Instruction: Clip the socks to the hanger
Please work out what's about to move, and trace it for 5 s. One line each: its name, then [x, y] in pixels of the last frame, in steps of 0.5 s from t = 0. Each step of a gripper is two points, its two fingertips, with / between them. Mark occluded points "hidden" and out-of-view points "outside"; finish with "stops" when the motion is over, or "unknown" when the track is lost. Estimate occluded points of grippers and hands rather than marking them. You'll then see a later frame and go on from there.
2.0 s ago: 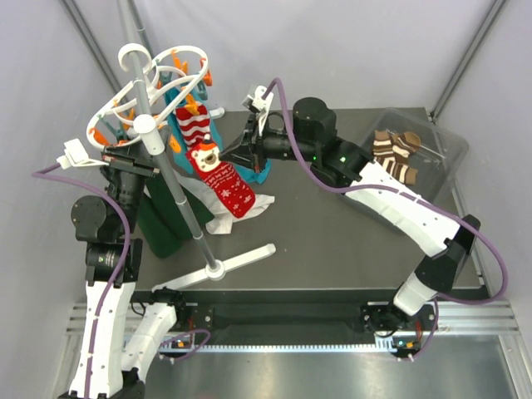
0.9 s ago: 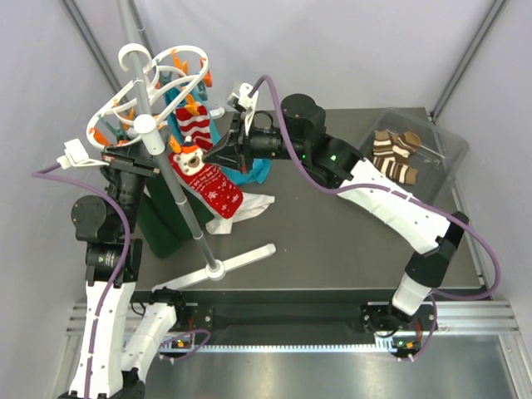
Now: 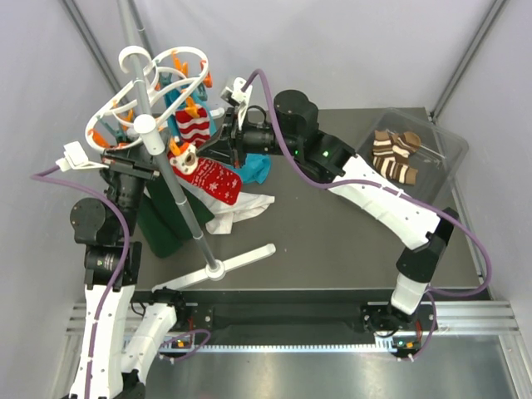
red Christmas bear sock: [207, 175] [206, 175] [203, 168] [213, 143] [219, 130] [205, 152] [203, 144] [201, 159] [213, 145] [194, 165] [196, 172]
white clip hanger: [149, 96] [159, 95] [161, 91] [160, 83] [160, 82] [163, 81] [163, 82] [161, 83] [162, 83] [164, 84] [162, 88]
robot's left gripper: [167, 132]/[168, 130] [168, 145]/[174, 137] [143, 174]/[152, 167] [140, 192]/[151, 183] [126, 189]/[141, 181] [151, 159]/[165, 150] [149, 159]/[163, 150] [149, 159]/[163, 151] [154, 166]/[164, 160] [170, 163]/[179, 160] [173, 156]/[180, 153]
robot's right gripper: [196, 153]/[196, 152] [192, 149]/[192, 148] [193, 143]/[193, 143] [209, 117]/[209, 116] [217, 104]/[218, 104] [218, 125]/[232, 111] [210, 150]/[215, 127] [191, 149]/[195, 135] [186, 135]/[189, 126] [182, 148]/[192, 122] [197, 157]/[202, 141]

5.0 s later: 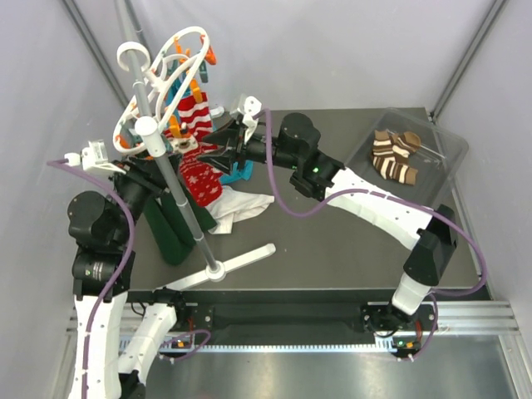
white clip hanger: [162, 88] [161, 88] [160, 87] [160, 88] [160, 88] [162, 86] [165, 79] [168, 72] [173, 73] [176, 75] [177, 79]
robot's left gripper: [173, 156]/[179, 153] [161, 168]/[165, 167] [127, 169]/[134, 166] [135, 161]/[141, 157] [145, 161]/[149, 158] [148, 159]/[152, 156] [163, 150]/[167, 145] [166, 144]/[172, 133] [164, 137]/[171, 127] [166, 134]/[171, 126] [164, 128]/[165, 126]
robot's right gripper: [196, 157]/[201, 141] [184, 163]/[189, 144] [169, 162]/[171, 147] [161, 158]/[164, 145] [156, 153]/[158, 141] [154, 152]/[155, 145] [166, 154]/[169, 146] [172, 145]/[175, 138] [169, 142]/[173, 134] stops

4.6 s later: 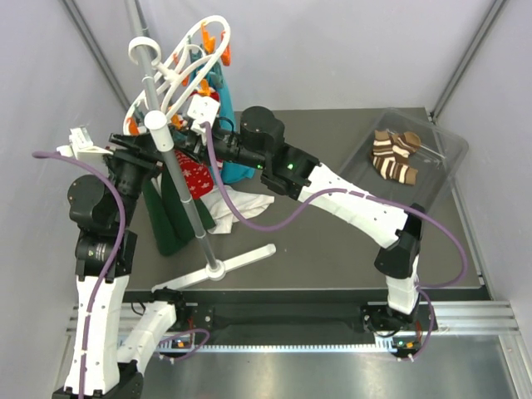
brown striped sock: [394, 150] [394, 150] [394, 150] [394, 150] [394, 150] [393, 150] [391, 150] [394, 150] [397, 147] [354, 148] [289, 174]
brown striped sock: [396, 165] [396, 165] [396, 165] hidden [396, 165] [395, 165] [393, 165] [396, 162] [412, 160] [410, 174] [412, 172]
robot's left gripper: [166, 134]/[172, 125] [163, 125]/[163, 125] [159, 126]/[160, 126] [156, 127]/[156, 127] [155, 128]/[155, 128] [154, 130]/[154, 129] stops
robot's right gripper: [168, 144]/[170, 137] [165, 141]/[167, 135] [173, 172]/[182, 145] [293, 127]/[319, 115] [393, 142]/[407, 152] [401, 163]/[411, 178] [405, 176]/[408, 181] [413, 169]/[413, 169] [436, 117]/[437, 117] [359, 116]/[360, 116] [276, 139]/[276, 139]

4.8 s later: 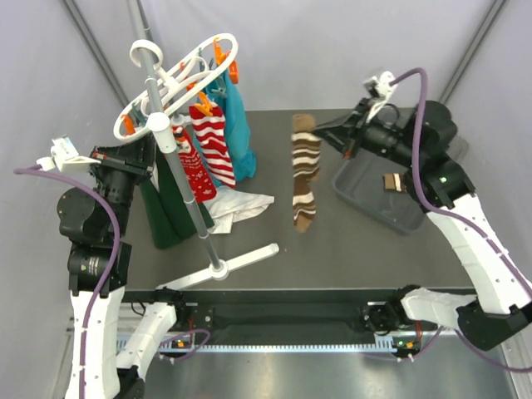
red Christmas bear sock: [194, 166] [192, 166] [190, 166] [189, 166] [188, 165] [189, 167] [189, 168] [185, 168] [184, 168] [184, 164] [186, 153]
white clip hanger: [176, 86] [176, 86] [176, 86] [176, 87] [175, 87] [175, 87] [173, 89] [171, 90] [170, 90] [166, 91] [168, 87]
brown striped sock: [305, 170] [255, 181] [213, 191] [204, 193] [201, 193] [198, 189] [194, 186] [190, 185] [189, 185] [189, 185] [198, 170]
robot's left gripper: [153, 133]/[153, 133] [153, 133]/[153, 133] [152, 134]/[152, 133] [151, 135]/[152, 134] [151, 135]/[151, 135] [151, 135]/[152, 135] [150, 137]/[150, 137] [149, 137]/[150, 137] [150, 137]/[150, 137] [142, 154]/[153, 145] [97, 155]/[116, 145]
robot's right gripper: [312, 129]/[312, 129] [220, 161]/[220, 160] [205, 160]/[205, 159] [194, 165]/[195, 165] [192, 164]/[192, 164] [184, 155]/[184, 155] [180, 153]/[180, 153] [179, 158]/[180, 157] [178, 155]/[179, 155] [177, 149]/[177, 148] [187, 131]/[187, 131]

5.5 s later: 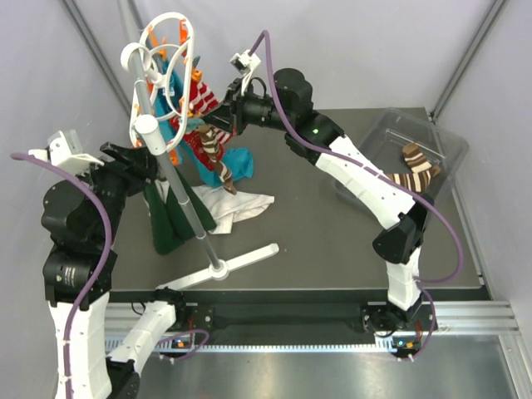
red Christmas bear sock: [197, 143] [194, 162] [198, 152] [196, 164] [191, 167] [191, 172] [194, 171] [198, 169] [199, 166] [199, 165] [202, 171]
white clip hanger: [162, 81] [165, 79] [165, 80] [164, 85] [165, 87] [165, 89] [169, 91] [169, 95] [170, 99] [171, 103] [172, 103]
brown striped sock: [216, 157] [207, 182] [208, 168] [195, 188] [184, 192] [179, 192] [187, 194] [189, 193] [193, 189] [197, 187] [196, 196]
robot's left gripper: [137, 155]/[153, 145] [144, 150]/[153, 144] [139, 150]/[148, 145] [131, 164]/[137, 159] [129, 170]/[142, 159] [133, 165]/[141, 157] [143, 156]/[143, 156] [151, 160]/[151, 160] [156, 164]/[156, 164] [161, 172]/[161, 172] [164, 173]/[164, 173]
robot's right gripper: [202, 118]/[202, 118] [211, 142]/[222, 128] [192, 172]/[195, 164] [186, 171]/[188, 160] [179, 175]/[182, 166] [179, 181]/[181, 171] [179, 184]/[179, 177] [168, 190]/[168, 180] [169, 171]/[169, 161] [173, 168]/[172, 159] [173, 167]/[173, 163]

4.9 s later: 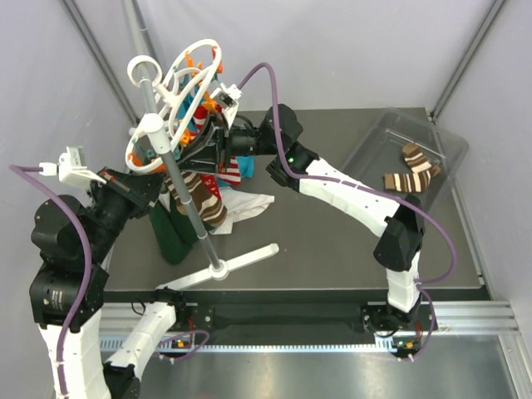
robot's left gripper: [164, 173]/[164, 173] [166, 174]/[166, 174] [167, 175]/[167, 175] [151, 182]/[167, 171] [149, 176]/[159, 169] [153, 169]/[153, 168] [153, 167]/[153, 167] [152, 167]/[152, 167] [158, 166]/[158, 166] stops
robot's right gripper: [173, 167]/[173, 163] [174, 172]/[172, 165] [173, 172]/[171, 167] [167, 180]/[166, 177] [166, 178]/[165, 175] [165, 178]/[165, 175] [220, 161]/[230, 148] [380, 126]/[399, 133] [397, 175]/[409, 181] [398, 182]/[403, 185] [395, 181]/[395, 181]

